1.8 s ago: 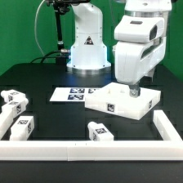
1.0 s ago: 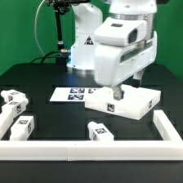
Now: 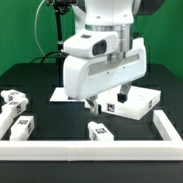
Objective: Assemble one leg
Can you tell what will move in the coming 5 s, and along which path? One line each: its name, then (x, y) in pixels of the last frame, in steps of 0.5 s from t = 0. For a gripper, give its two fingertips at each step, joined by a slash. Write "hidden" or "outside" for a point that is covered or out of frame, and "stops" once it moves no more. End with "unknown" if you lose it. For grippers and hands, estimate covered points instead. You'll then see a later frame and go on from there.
white table leg: (100, 134) (100, 134) (99, 133) (97, 131) (85, 125) (71, 118) (61, 112) (63, 112) stops
gripper: (98, 116)/(119, 106) (86, 134)/(108, 123) (84, 137)/(101, 129) (86, 134)/(96, 129) (65, 109)/(76, 107) (63, 109)/(74, 107) (54, 109)/(65, 108) (50, 109)/(72, 106) (72, 88)/(96, 86) (74, 87)/(98, 87) (86, 91)/(107, 92)

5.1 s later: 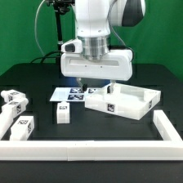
white square tabletop: (124, 100) (124, 100) (124, 101) (122, 96) (121, 94) (122, 102) (121, 110) (123, 117) (125, 125) (127, 130) (127, 130)
gripper: (86, 90)/(107, 92) (90, 93)/(111, 96) (97, 94)/(104, 95) (94, 91)/(95, 92) (90, 92)/(92, 92) (84, 99)/(86, 99) (86, 106)/(88, 106) (83, 123)/(86, 123) (87, 128)/(90, 127) (87, 129)/(90, 129) (75, 130)/(102, 129)

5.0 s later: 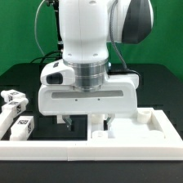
white table leg: (63, 112) (63, 112) (63, 112) (63, 112) (63, 112) (63, 112) (63, 112) (63, 112) (63, 112) (60, 107) (61, 91)
gripper: (75, 130)/(102, 129) (67, 115)/(97, 114) (57, 104)/(87, 103) (47, 105)/(76, 104) (55, 108)/(82, 107) (48, 101)/(75, 101) (49, 107)/(76, 107) (50, 111)/(77, 112) (49, 112)/(75, 113) (55, 113)/(67, 113) (56, 89)/(69, 89)

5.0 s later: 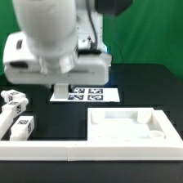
white table leg: (61, 91) (65, 96) (124, 68) (148, 80) (165, 90) (158, 95) (160, 108) (164, 114) (162, 116) (160, 118) (159, 120)
gripper: (56, 89)/(69, 89) (59, 93)/(72, 93) (114, 61)/(129, 61) (112, 67)/(126, 67) (156, 80)/(172, 79) (149, 84)/(164, 83) (149, 98)/(164, 98) (157, 104)/(172, 104) (153, 101)/(168, 101) (152, 106)/(166, 107) (151, 110)/(166, 111)

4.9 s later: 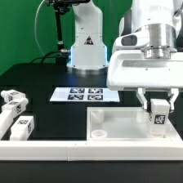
gripper: (151, 111)/(166, 111) (146, 111)/(170, 111) (142, 111)/(174, 112) (141, 103)/(174, 103) (142, 106)/(175, 106) (138, 106)/(172, 107) (147, 106)/(162, 108) (147, 106)/(161, 110) (153, 105)/(157, 111) (150, 104)/(172, 113) (145, 106)/(178, 113)

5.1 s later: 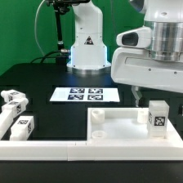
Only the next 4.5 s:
gripper: (144, 107)/(178, 113) (148, 110)/(175, 112) (152, 110)/(165, 114) (154, 109)/(158, 114) (149, 108)/(171, 116) (143, 111)/(176, 115) (145, 116)/(174, 116) (151, 115)/(165, 118) (152, 114)/(159, 119) (145, 113)/(167, 118)

